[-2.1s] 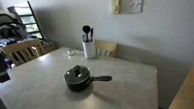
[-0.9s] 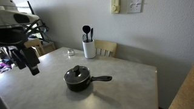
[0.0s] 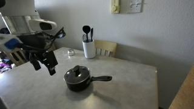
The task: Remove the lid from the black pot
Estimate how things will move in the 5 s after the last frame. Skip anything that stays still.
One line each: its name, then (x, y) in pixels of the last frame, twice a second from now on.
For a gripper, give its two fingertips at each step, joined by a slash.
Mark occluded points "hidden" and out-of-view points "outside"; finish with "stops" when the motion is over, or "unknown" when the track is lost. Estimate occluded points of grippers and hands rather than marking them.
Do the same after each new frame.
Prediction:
gripper: (53, 74)/(39, 70) (53, 74)/(39, 70) (53, 74)/(39, 70) (52, 74)/(38, 70) (53, 74)/(40, 69) (62, 73)/(49, 69) (68, 71)/(56, 67) (78, 69)/(66, 67) (79, 69)/(67, 67) (80, 71)/(68, 69) (82, 71)/(70, 68)

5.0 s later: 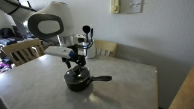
glass lid with black knob: (77, 74) (77, 74) (77, 74) (76, 73) (76, 72) (75, 71) stops
black pot with handle: (80, 79) (80, 79) (80, 79) (79, 78) (78, 77) (77, 76) stops
gripper: (82, 71)/(70, 68) (78, 73)/(70, 71) (76, 74)/(72, 73) (76, 73)/(72, 72) (76, 70)/(72, 69) (74, 65)/(70, 65) (73, 69)/(70, 68) (76, 70)/(69, 69) (78, 67)/(69, 63) (79, 65)/(74, 60) (81, 65)/(78, 61)

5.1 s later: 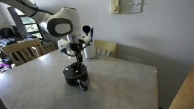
glass lid with black knob: (75, 70) (75, 70) (75, 70) (75, 71) (74, 70) (69, 67) (61, 62) (55, 63) (54, 68) (54, 69) (54, 70)
gripper: (81, 65)/(79, 62) (79, 67)/(76, 61) (76, 69)/(73, 63) (75, 70)/(73, 66) (74, 70)/(72, 67) (70, 63)/(67, 62) (62, 59)/(58, 58) (55, 61)/(52, 60) (53, 66)/(51, 65) (55, 67)/(51, 65) (57, 62)/(51, 60)

